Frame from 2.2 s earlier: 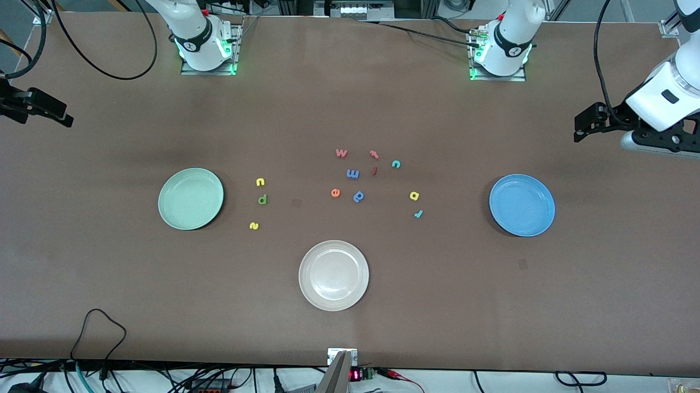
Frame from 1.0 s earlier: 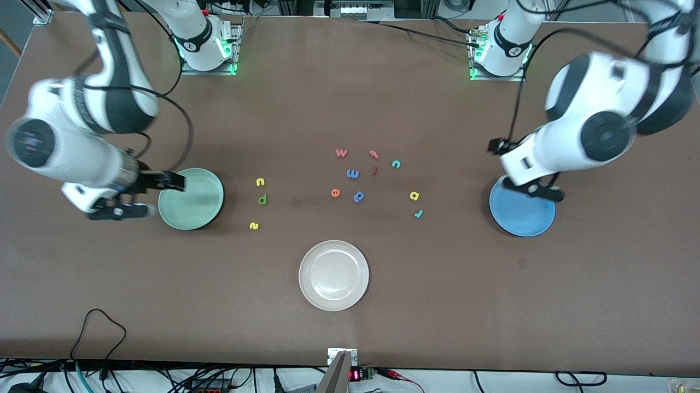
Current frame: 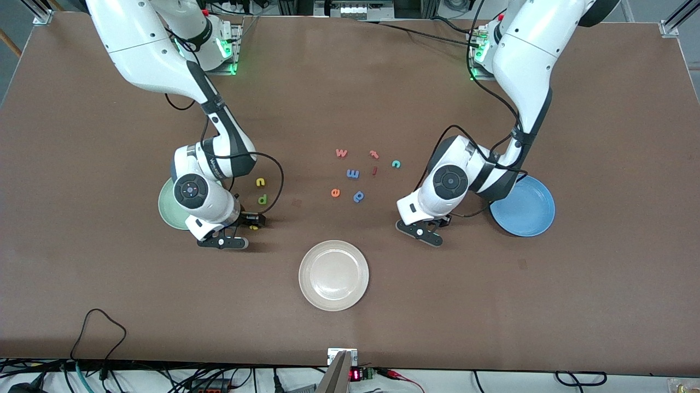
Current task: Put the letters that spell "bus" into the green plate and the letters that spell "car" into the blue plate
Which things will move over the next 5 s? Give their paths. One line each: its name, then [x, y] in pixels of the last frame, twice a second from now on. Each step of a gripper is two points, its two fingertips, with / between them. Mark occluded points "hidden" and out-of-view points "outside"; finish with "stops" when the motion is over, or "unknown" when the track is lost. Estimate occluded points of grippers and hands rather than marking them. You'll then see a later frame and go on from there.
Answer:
yellow letter s: [254, 226] [254, 226] [254, 226] [254, 226] [254, 226] [246, 225] [235, 224] hidden hidden hidden hidden
robot's left gripper: [410, 214]/[429, 222] [413, 210]/[428, 217] [418, 212]/[421, 214] [456, 208]/[460, 209] [517, 205]/[521, 206] [507, 203]/[522, 206] [436, 186]/[465, 197] [402, 186]/[425, 194] [406, 191]/[426, 198] [411, 193]/[419, 196] [451, 193]/[459, 195]
robot's right gripper: [232, 224]/[257, 225] [244, 223]/[264, 224] [244, 223]/[263, 224] [247, 224]/[260, 225] [250, 225]/[258, 225] [248, 225]/[257, 226] [212, 213]/[221, 215] [192, 201]/[201, 202] [182, 202]/[195, 203] [203, 200]/[230, 202] [236, 197]/[251, 199]

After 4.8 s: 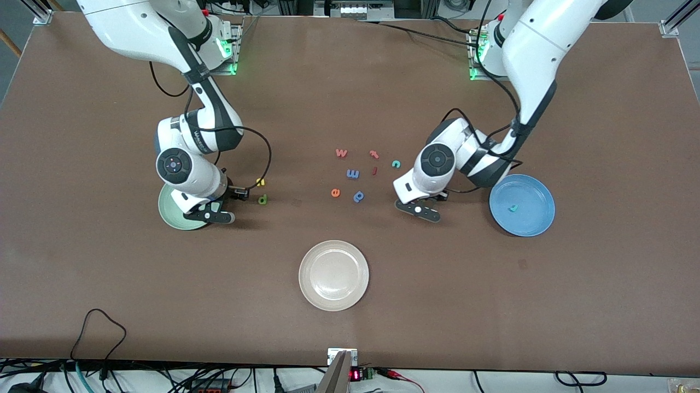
robot's left gripper: [418, 194]/[426, 197] [498, 197]/[507, 200] [496, 192]/[515, 198] [417, 160]/[447, 167] [390, 159]/[406, 163] [390, 161]/[405, 165] [392, 164]/[405, 167] [395, 164]/[402, 166] [438, 171]/[447, 172] [507, 194]/[516, 196] [500, 191]/[525, 198]
robot's right gripper: [227, 197]/[243, 198] [244, 200]/[259, 202] [250, 203]/[267, 205] [253, 202]/[269, 204] [254, 201]/[270, 203] [255, 201]/[270, 202] [258, 202]/[266, 202] [241, 202]/[249, 202] [194, 202]/[203, 202] [197, 197]/[213, 196] [217, 192]/[243, 193]

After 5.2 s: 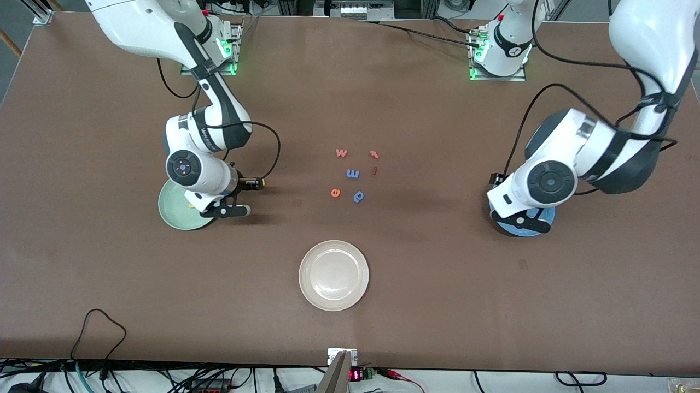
yellow letter u: [260, 182] [260, 182] hidden hidden hidden hidden hidden hidden [184, 200] stops
robot's left gripper: [502, 182]/[537, 190] [534, 163]/[576, 170] [557, 154]/[598, 165] [580, 146]/[625, 153] [572, 145]/[616, 147] [572, 143]/[616, 145] stops
robot's right gripper: [235, 189]/[256, 188] [248, 185]/[265, 185] [253, 181]/[269, 181] [253, 181]/[268, 181] [254, 183]/[268, 183] [257, 183]/[264, 183] [203, 193]/[211, 193] [184, 197]/[191, 197] [166, 200]/[187, 202] [119, 187]/[152, 192] [30, 169]/[70, 174]

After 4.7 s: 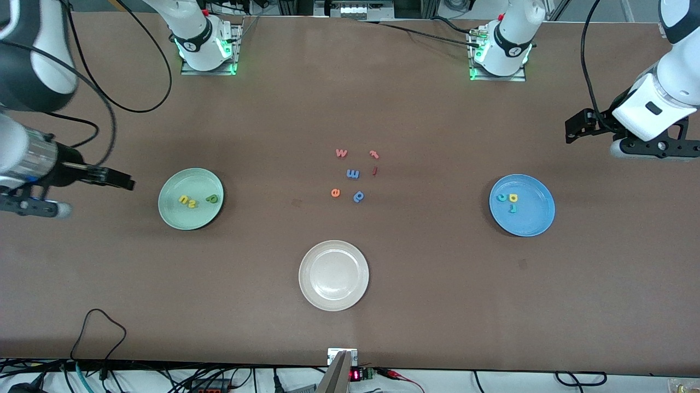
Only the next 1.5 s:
robot's right gripper: [92, 180]/[128, 186] [4, 159]/[45, 164] [13, 157]/[55, 161] [26, 142]/[66, 146]

